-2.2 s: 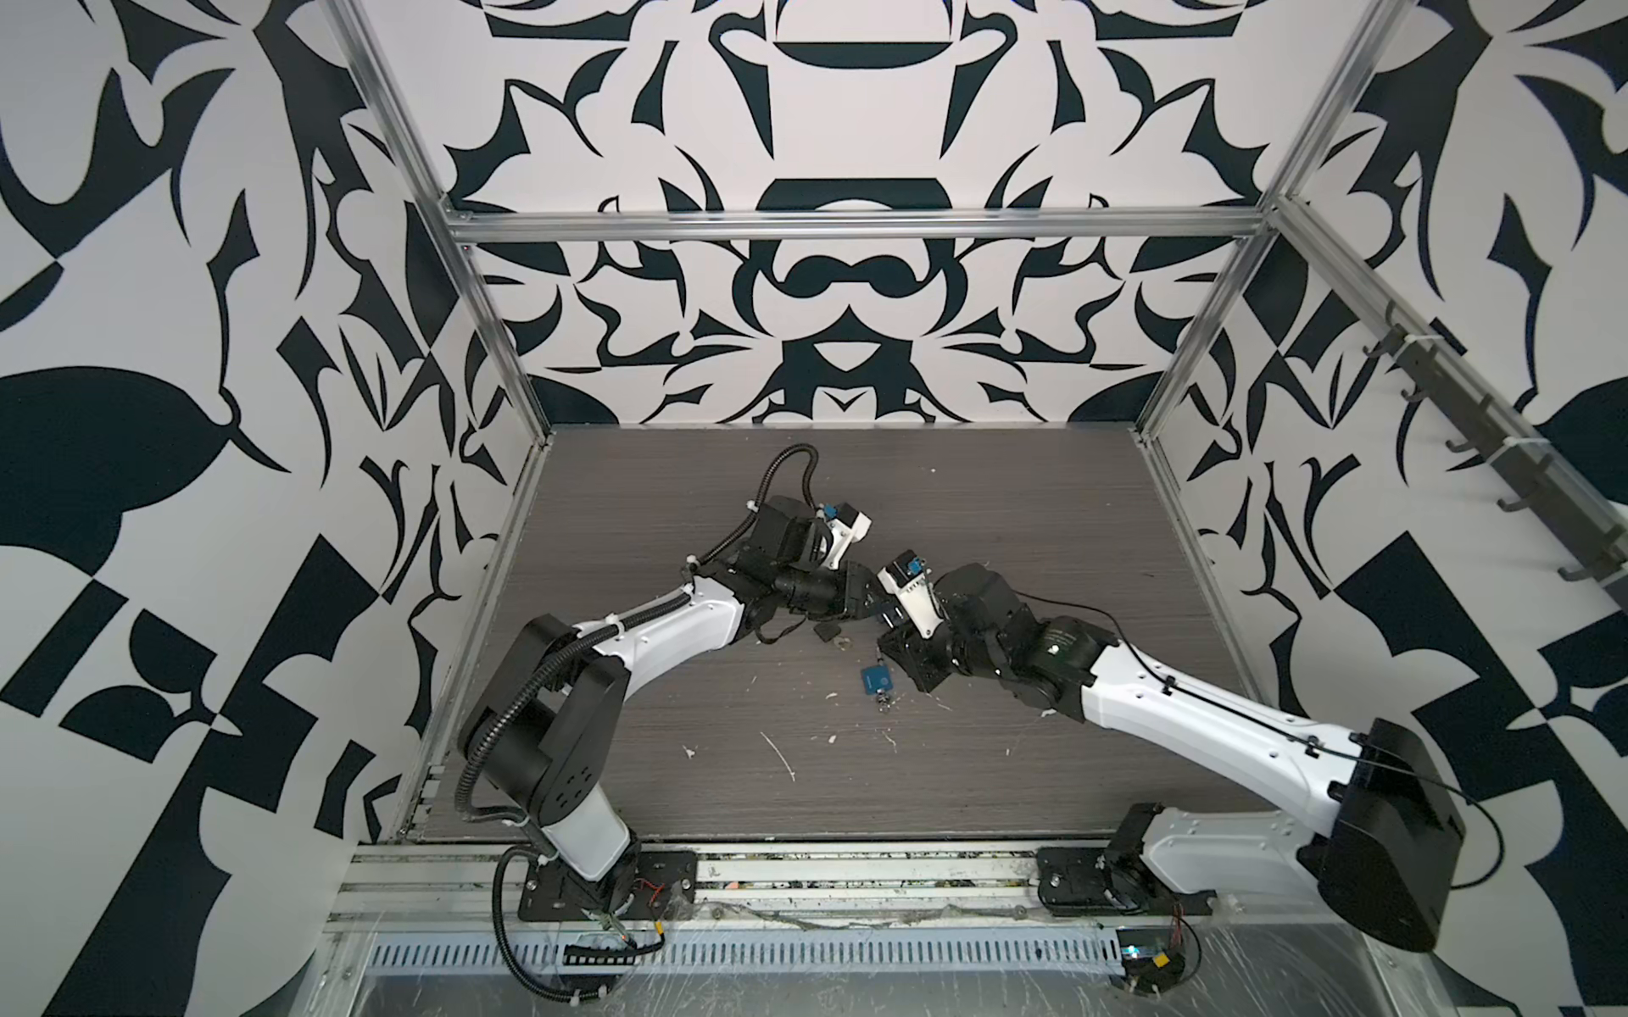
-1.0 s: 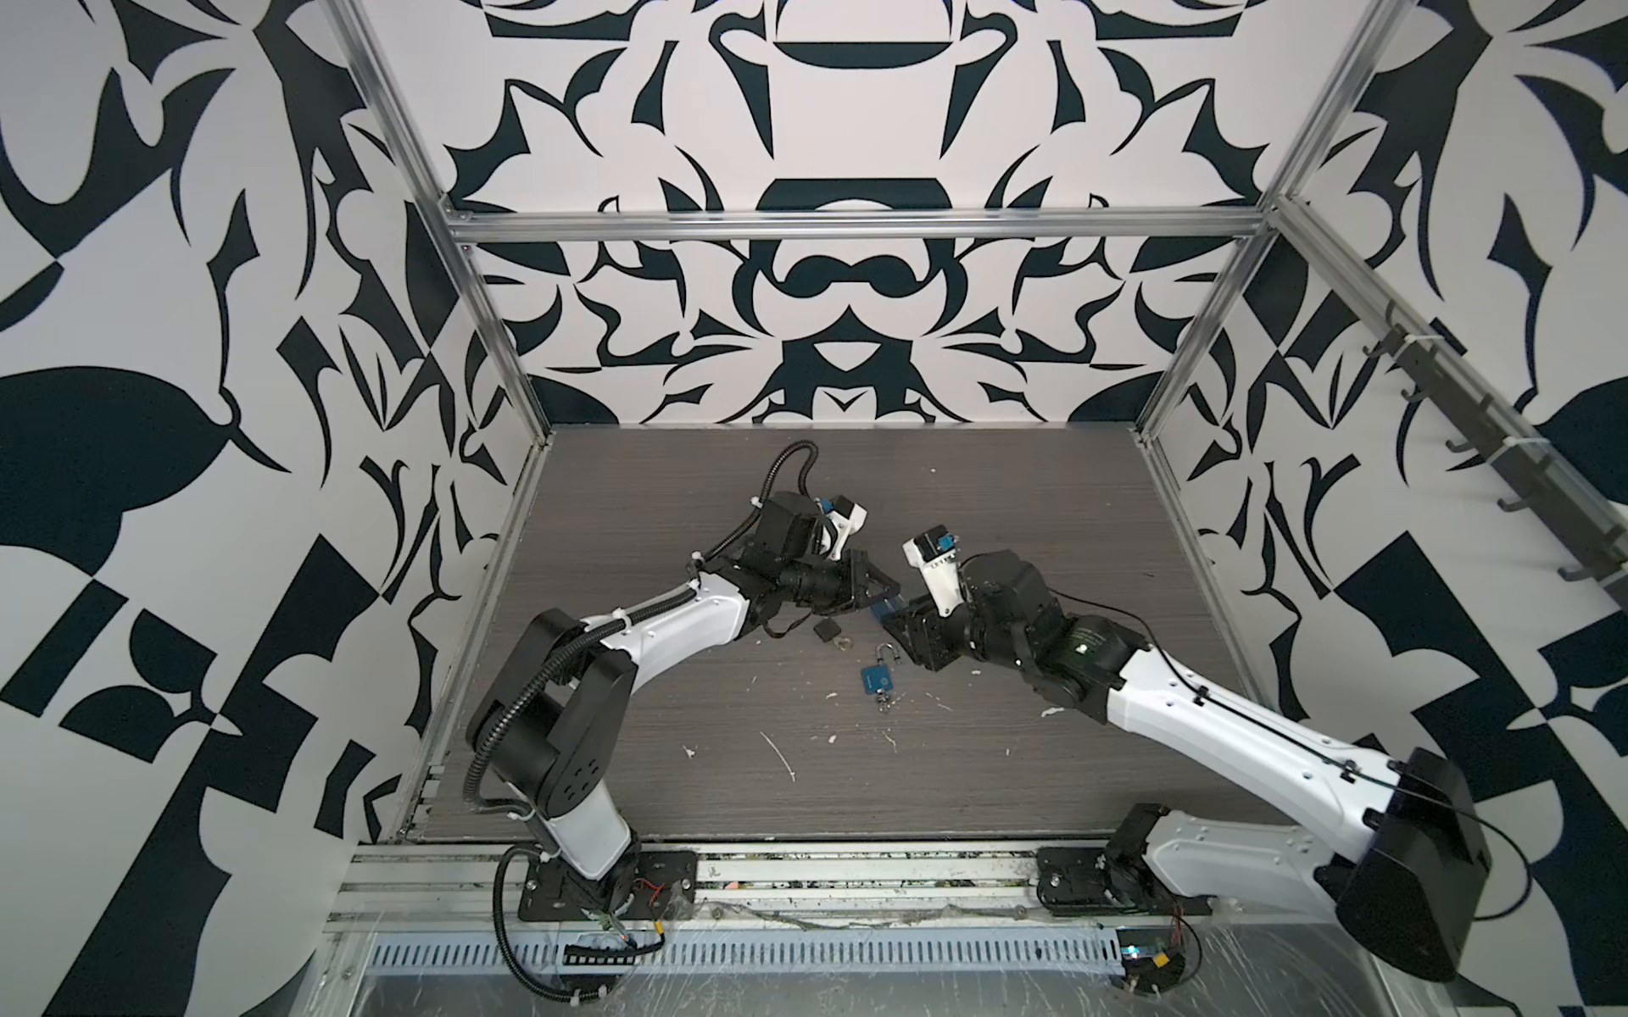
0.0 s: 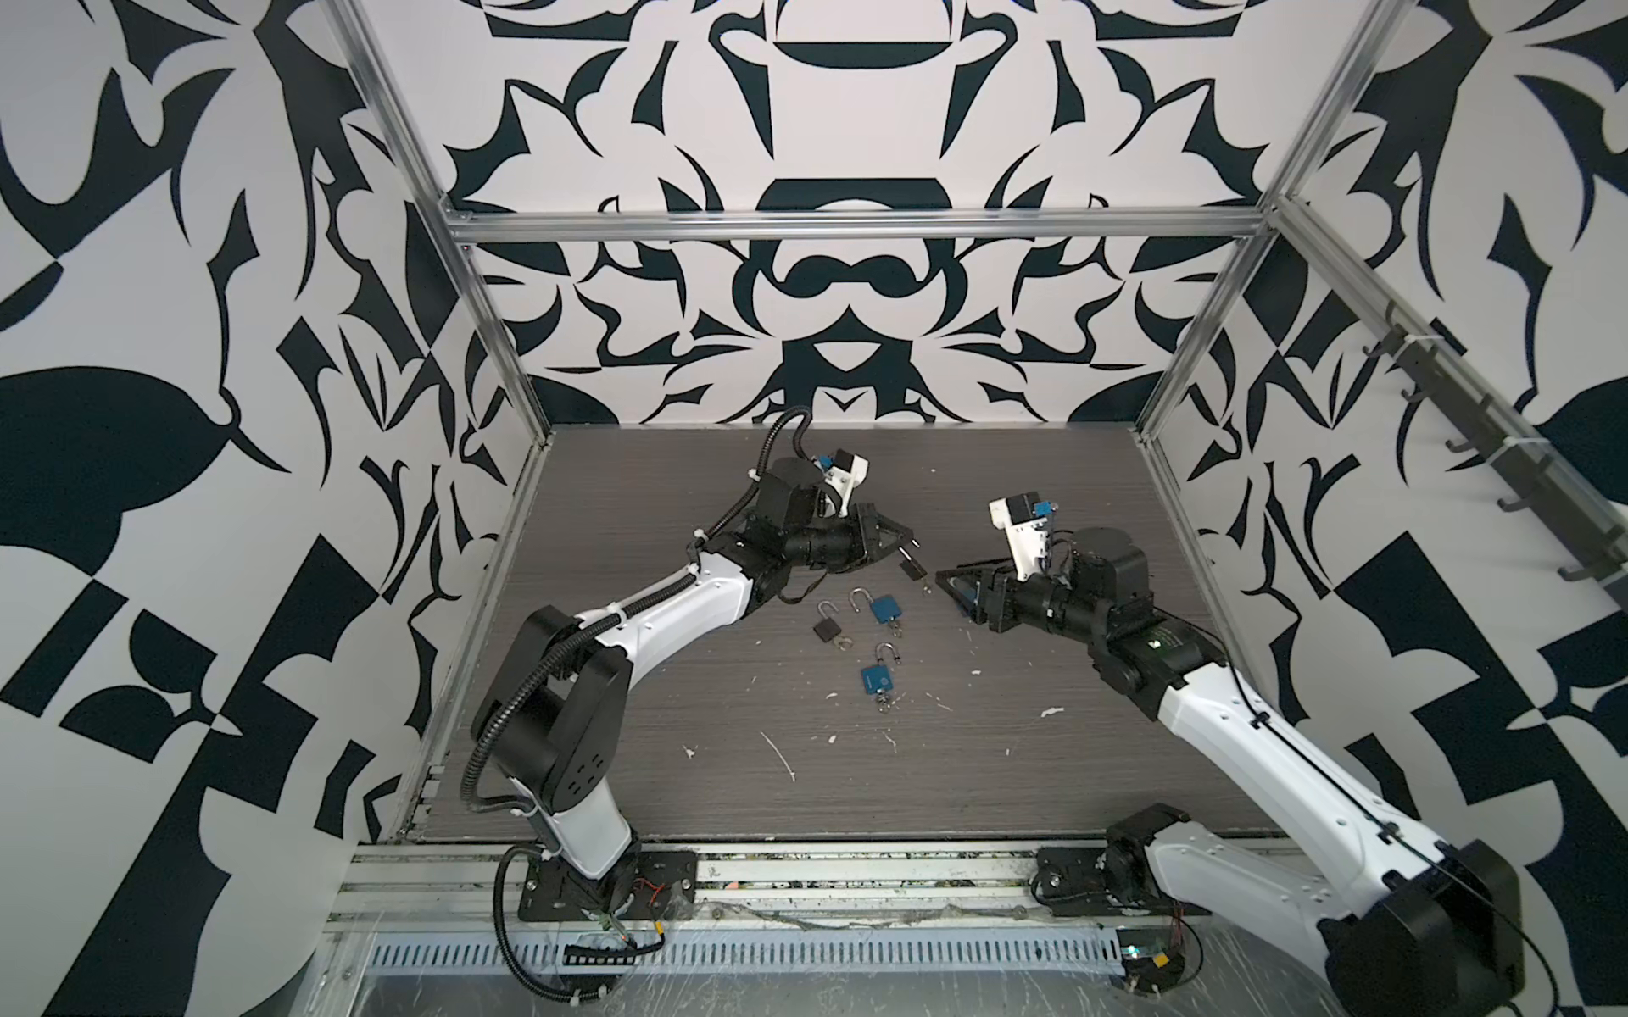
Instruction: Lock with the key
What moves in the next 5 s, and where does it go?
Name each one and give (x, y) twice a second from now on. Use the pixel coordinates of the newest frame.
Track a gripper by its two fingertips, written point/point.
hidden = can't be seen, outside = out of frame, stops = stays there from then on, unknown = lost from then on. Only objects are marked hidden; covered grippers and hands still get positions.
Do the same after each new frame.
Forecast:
robot's left gripper: (911, 536)/(912, 536) (912, 530)/(912, 530) (912, 532)/(913, 532) (913, 532)/(914, 532) (916, 526)/(917, 526) (916, 526)/(917, 526) (915, 524)/(915, 524) (892, 517)/(900, 511) (850, 516)/(862, 516) (873, 544)/(880, 546) (882, 564)/(888, 565)
robot's right gripper: (938, 577)/(956, 571) (933, 571)/(951, 561) (922, 569)/(939, 560) (913, 572)/(927, 564) (908, 567)/(919, 560) (908, 564)/(919, 558) (908, 564)/(912, 561) (913, 568)/(917, 566) (905, 591)/(908, 589) (893, 608)/(895, 607) (888, 598)/(890, 597)

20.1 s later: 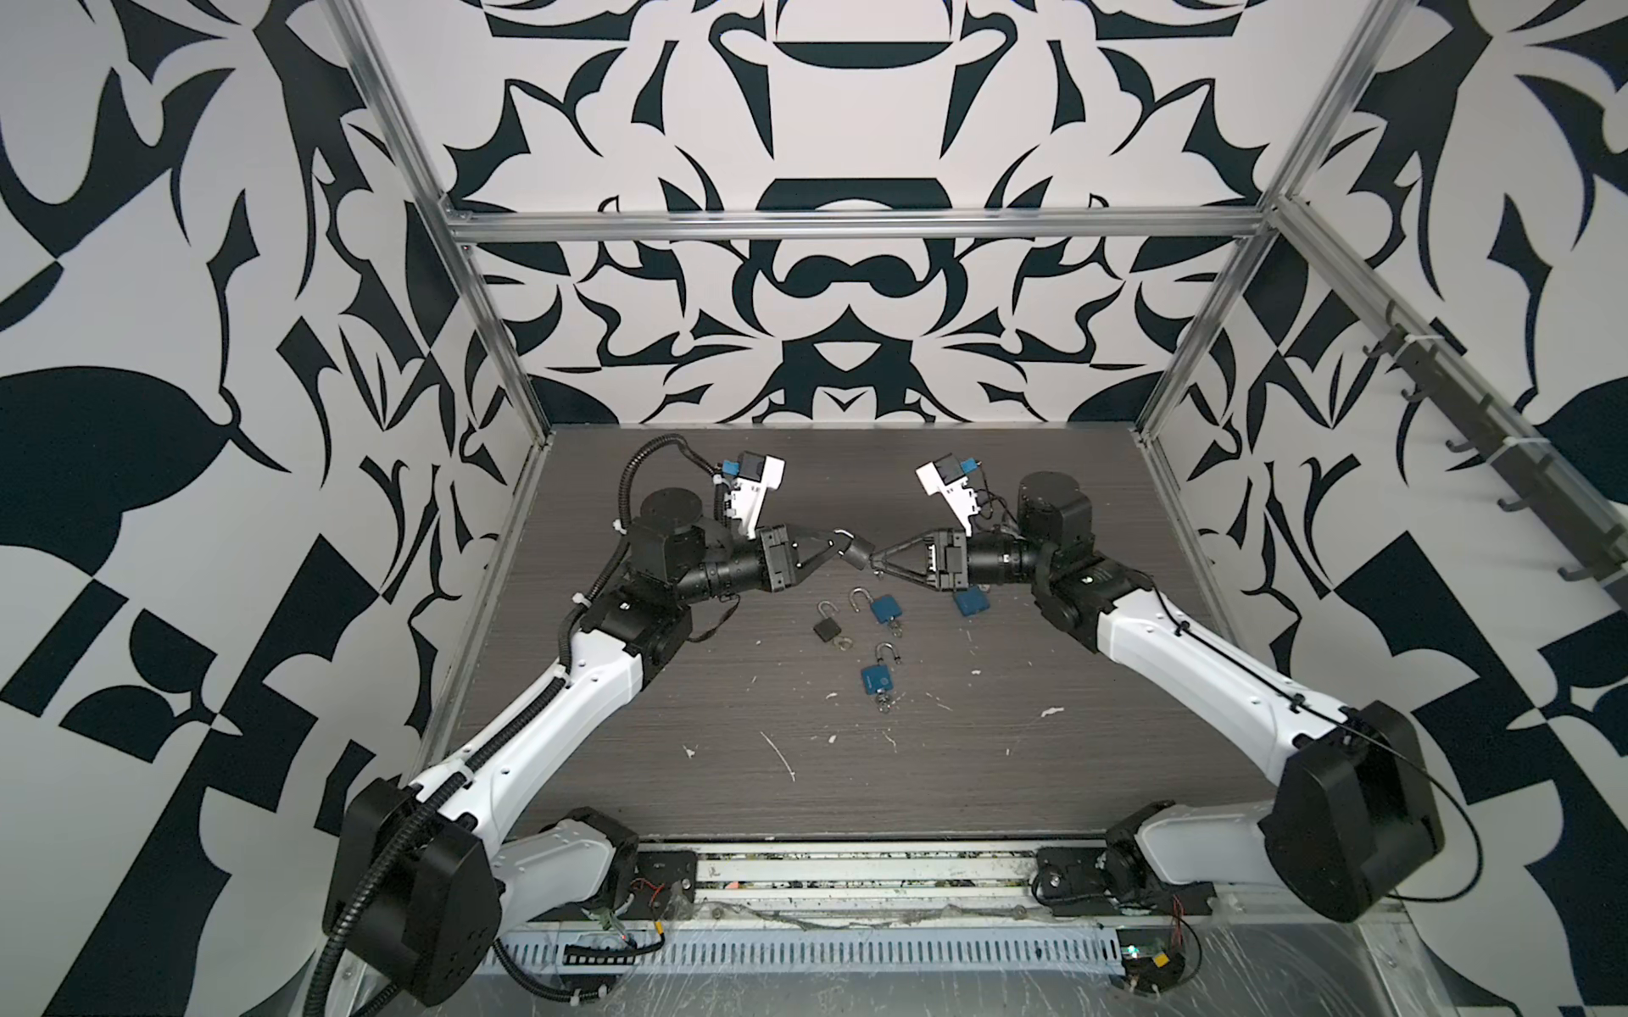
black padlock: (855, 549) (855, 547) (850, 548) (845, 549) (924, 614) (973, 639) (983, 647) stops
small silver key: (872, 562) (872, 559) (908, 545) (944, 531) hidden hidden hidden hidden hidden hidden hidden
robot's left gripper: (842, 540)/(842, 540) (842, 536)/(842, 536) (812, 516)/(813, 516) (835, 544)/(836, 544) (930, 606)/(930, 606) (969, 632)/(969, 632) (983, 645)/(984, 644) (980, 645)/(988, 644) (971, 643)/(987, 640) (942, 595)/(957, 590) (923, 584)/(938, 578)
robot's right gripper: (871, 562)/(873, 561) (871, 564)/(871, 564) (872, 569)/(872, 569) (951, 542)/(951, 542) (1037, 556)/(1037, 556) (1051, 579)/(1051, 579) (1045, 588)/(1045, 588) (1037, 608)/(1037, 608) (1022, 628)/(1022, 628) (1007, 638)/(1007, 638) (998, 639)/(1000, 641)

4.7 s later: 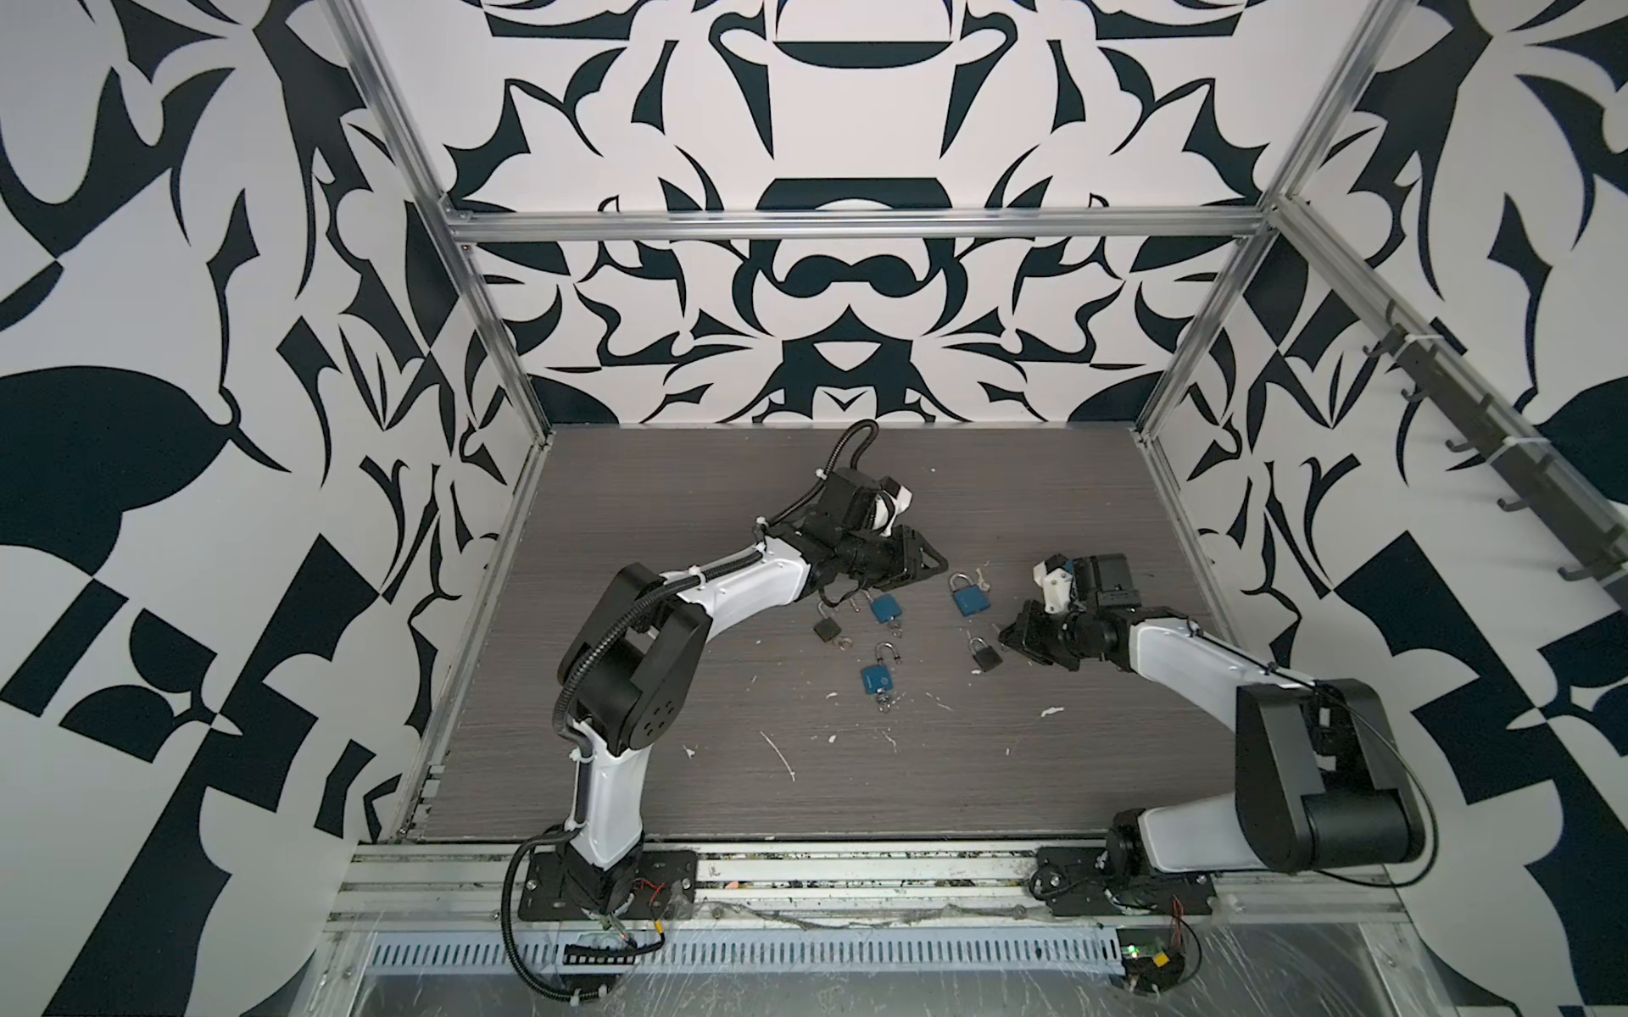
blue padlock: (883, 608) (883, 608) (883, 608) (883, 608) (883, 608) (883, 608) (883, 608) (883, 608) (864, 587) stops
robot's left gripper: (934, 573)/(948, 568) (923, 580)/(938, 575) (900, 580)/(914, 574) (808, 553)/(822, 546) (782, 571)/(796, 562) (778, 570)/(792, 562) (779, 570)/(793, 561) (778, 570)/(791, 561) (780, 571)/(793, 564) (801, 568)/(812, 562) (817, 575)/(829, 569)
robot's right gripper: (1001, 638)/(1001, 638) (997, 641)/(1004, 645) (992, 629)/(1002, 631) (917, 609)/(937, 606) (874, 605)/(902, 598) (871, 610)/(894, 603) (870, 609)/(892, 601) (870, 607)/(888, 600) (858, 589)/(877, 582) (845, 591)/(862, 584) (847, 595)/(863, 588)

